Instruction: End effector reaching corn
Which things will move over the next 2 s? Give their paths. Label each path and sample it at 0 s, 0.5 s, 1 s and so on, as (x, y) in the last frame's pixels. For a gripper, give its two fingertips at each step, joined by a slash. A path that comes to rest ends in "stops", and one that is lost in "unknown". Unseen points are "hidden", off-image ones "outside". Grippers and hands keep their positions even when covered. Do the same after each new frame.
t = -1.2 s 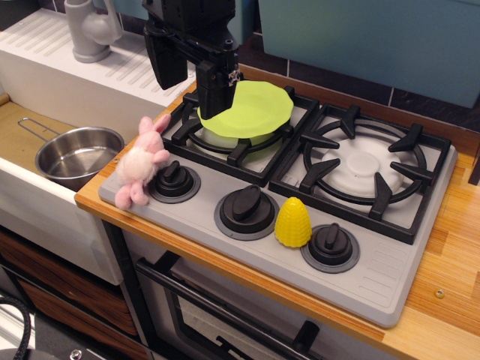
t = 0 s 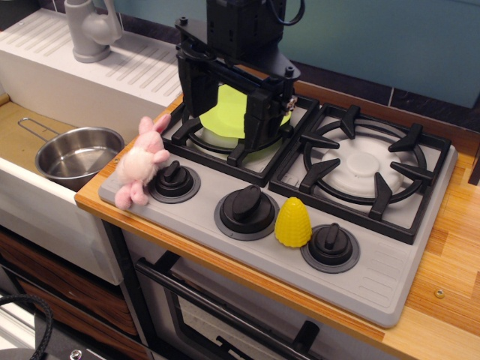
black robot gripper: (199, 114)/(257, 148) (232, 122)/(295, 159) (266, 139)/(331, 179) (276, 155)/(335, 200) (271, 160)/(327, 207)

